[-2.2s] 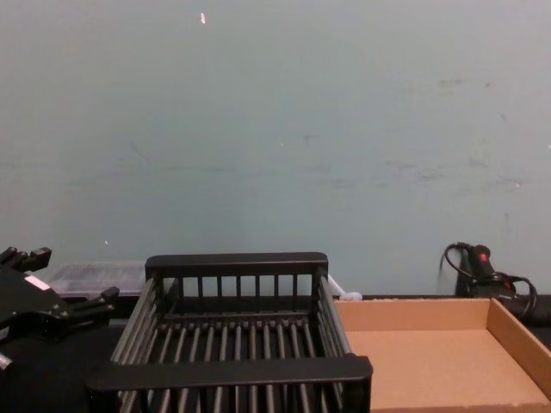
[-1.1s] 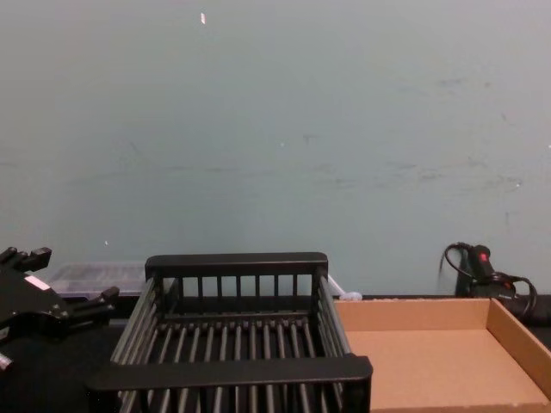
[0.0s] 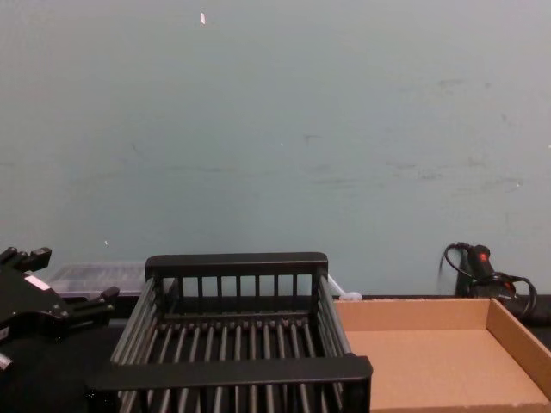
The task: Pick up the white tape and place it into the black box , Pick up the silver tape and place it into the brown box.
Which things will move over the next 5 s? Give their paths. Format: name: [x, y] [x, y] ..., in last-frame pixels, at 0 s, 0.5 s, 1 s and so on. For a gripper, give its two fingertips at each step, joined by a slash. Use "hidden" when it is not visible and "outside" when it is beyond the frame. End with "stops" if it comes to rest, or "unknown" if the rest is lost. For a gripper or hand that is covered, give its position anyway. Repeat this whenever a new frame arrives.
white tape roll: hidden [549, 394] [542, 367] [484, 330] [415, 299] [360, 284] [323, 280] [287, 276] [285, 320] [281, 374] [281, 374]
right gripper: outside outside outside outside [432, 274]/[440, 266] [378, 259]/[386, 251] [341, 255]/[350, 248] [305, 252]/[313, 245] [304, 254]/[317, 244] [290, 263]/[326, 236] [282, 269]/[336, 230]

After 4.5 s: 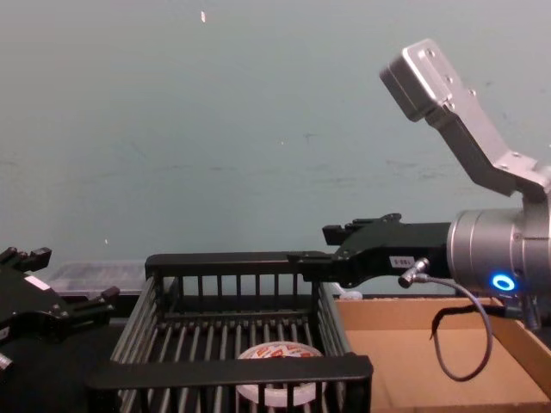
right gripper: [290, 263]/[326, 236] [282, 269]/[336, 230] [319, 250]/[372, 212] [385, 318]/[431, 264] [449, 370]/[500, 308] [486, 386]/[549, 327] outside outside outside outside outside

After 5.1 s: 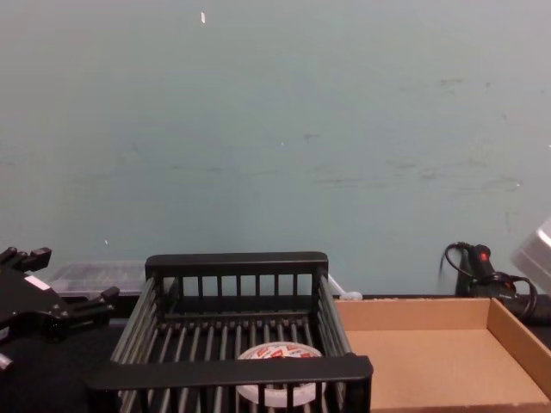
silver tape roll: hidden hidden hidden hidden hidden hidden [469, 347] [468, 347] [467, 383] stops
right gripper: outside outside outside outside outside outside [471, 329]/[484, 320] [469, 329]/[482, 320] [464, 331]/[485, 318] [453, 337]/[496, 312] [448, 340]/[501, 310]

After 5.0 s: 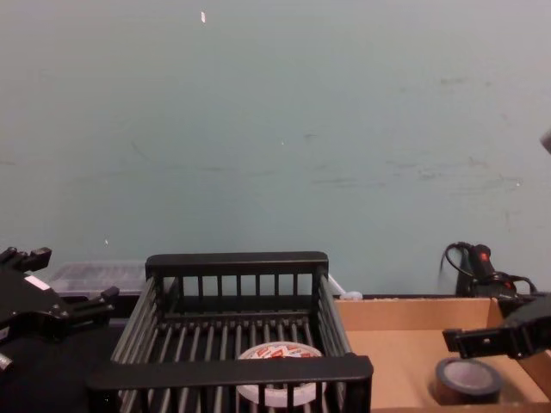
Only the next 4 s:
right gripper: [448, 340]/[501, 310] [480, 298]/[544, 268] [525, 320]/[549, 287] stops

